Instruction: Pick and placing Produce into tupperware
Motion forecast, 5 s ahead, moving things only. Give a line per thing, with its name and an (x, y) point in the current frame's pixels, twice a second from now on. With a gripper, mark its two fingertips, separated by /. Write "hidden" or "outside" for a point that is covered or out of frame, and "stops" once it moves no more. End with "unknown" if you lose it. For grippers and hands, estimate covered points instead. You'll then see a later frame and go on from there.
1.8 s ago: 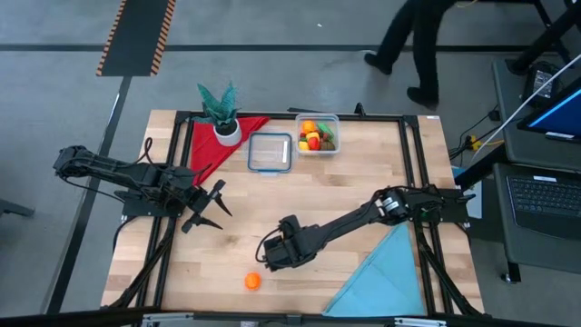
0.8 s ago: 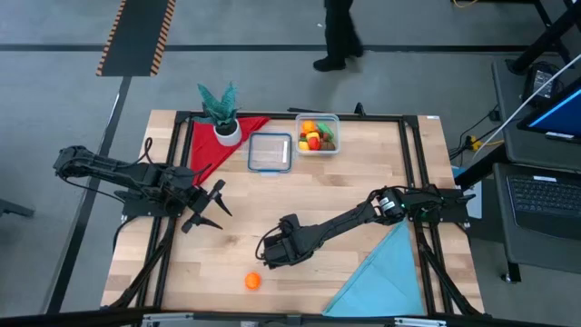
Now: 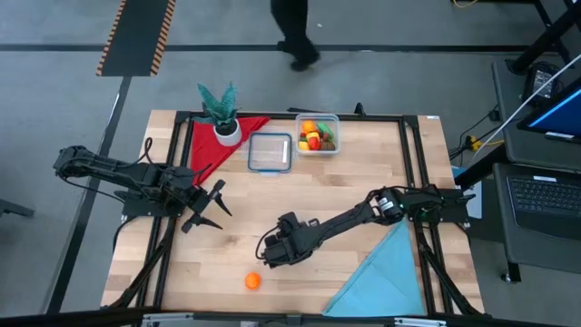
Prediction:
tan potato: hidden hidden (300, 213) (305, 200) (309, 187) (314, 172) (322, 145) hidden hidden hidden hidden
robot's right gripper: (286, 230)/(296, 226) (282, 214)/(292, 209) (295, 212)/(305, 206) (301, 222)/(310, 216) (303, 207)/(313, 202) (308, 169)/(319, 168) (319, 141)/(329, 141) (323, 139)/(333, 137) (315, 130)/(324, 126) (312, 133)/(318, 127) (314, 129)/(321, 123)

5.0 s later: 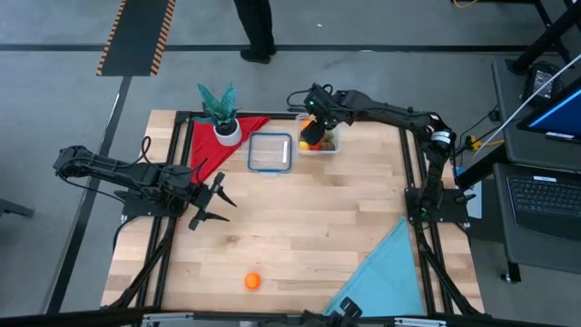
robot's left gripper: (237, 207)/(230, 220) (237, 207)/(230, 220) (237, 207)/(231, 219) (237, 206)/(231, 219) (237, 207)/(231, 219) (238, 206)/(231, 219) (238, 206)/(231, 219) (238, 212)/(232, 224) (248, 230)/(242, 242) (259, 253)/(254, 266) (256, 268)/(253, 282)
robot's right gripper: (314, 129)/(321, 123) (322, 133)/(328, 128) (320, 136)/(331, 127) (311, 130)/(323, 120) (300, 131)/(311, 116) (316, 172)/(321, 152) (322, 193)/(323, 173) (316, 196)/(316, 176) (320, 216)/(317, 194) (322, 223)/(319, 202) (323, 226)/(320, 205)

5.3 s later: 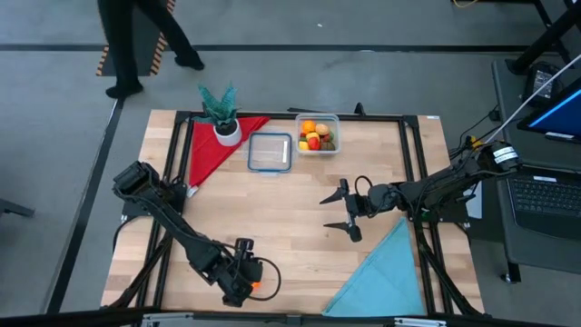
small orange: (252, 281) (252, 281) (253, 281) (254, 281) (254, 281) (254, 281) hidden hidden hidden hidden (262, 250)
robot's left gripper: (255, 266)/(252, 281) (257, 261)/(253, 281) (257, 260)/(253, 284) (260, 262)/(257, 286) (258, 264)/(255, 287) (255, 269)/(252, 291) (256, 268)/(254, 290) (256, 268)/(256, 286) (256, 269)/(256, 285) (258, 261)/(258, 277) (268, 240)/(269, 256)

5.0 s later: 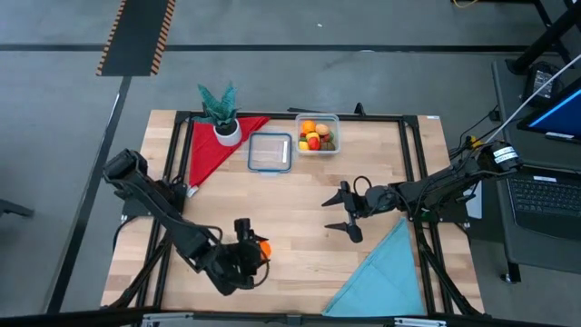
small orange: (262, 250) (267, 246) (271, 235) (279, 224) (283, 215) (283, 211) (283, 212) (282, 215) (281, 217) (286, 213) (292, 206)
robot's left gripper: (268, 240)/(269, 256) (274, 238)/(274, 255) (278, 229)/(277, 245) (287, 217)/(285, 232) (290, 209)/(288, 224) (292, 205)/(289, 219) (290, 209)/(286, 222) (290, 213)/(285, 225) (289, 213)/(285, 226) (290, 210)/(286, 225) (287, 209)/(282, 224)
robot's right gripper: (325, 227)/(322, 207) (326, 232)/(320, 211) (325, 231)/(320, 210) (325, 230)/(319, 209) (325, 230)/(319, 209) (308, 225)/(304, 203) (287, 226)/(279, 207) (281, 228)/(273, 210) (280, 223)/(275, 213) (279, 220)/(276, 210) (280, 215)/(278, 205)

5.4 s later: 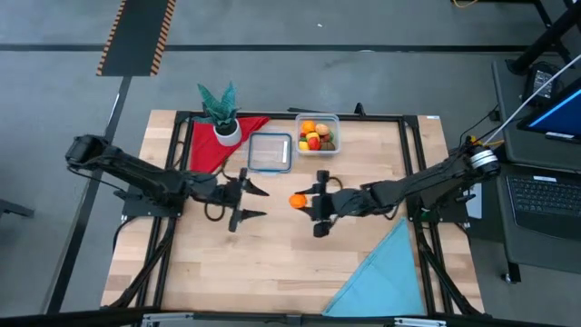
small orange: (298, 201) (319, 202) (326, 187) (330, 161) (323, 144) (317, 132) (309, 130) (306, 133) (304, 134) hidden (304, 134)
robot's left gripper: (270, 197)/(267, 214) (256, 187)/(256, 204) (253, 178)/(256, 194) (252, 172)/(257, 188) (252, 175)/(256, 190) (252, 175)/(256, 191) (252, 176)/(255, 192) (251, 177)/(254, 193) (251, 177)/(254, 193) (250, 178)/(254, 194) (243, 201)/(239, 218)
robot's right gripper: (294, 207)/(294, 195) (313, 208)/(313, 196) (320, 194)/(323, 183) (323, 168)/(329, 159) (316, 149)/(321, 141) (314, 141)/(320, 133) (306, 134)/(311, 128) (303, 137)/(309, 131) (302, 139)/(310, 130) (297, 145)/(304, 133) (301, 188)/(295, 173)

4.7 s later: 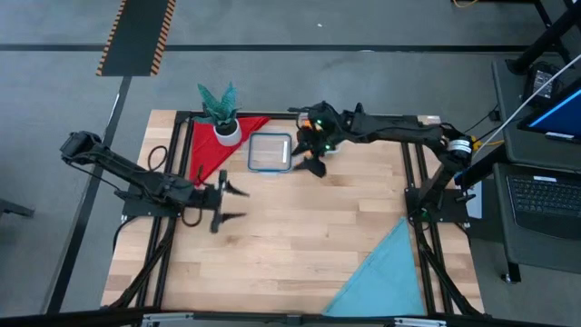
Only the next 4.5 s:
robot's left gripper: (251, 194)/(249, 211) (235, 197)/(232, 215) (235, 182)/(234, 200) stops
robot's right gripper: (293, 167)/(293, 154) (313, 185)/(309, 169) (350, 185)/(348, 167) (365, 187)/(362, 169) (361, 191)/(359, 174) (361, 191)/(358, 174) (369, 192)/(366, 174) (365, 188)/(364, 171) stops

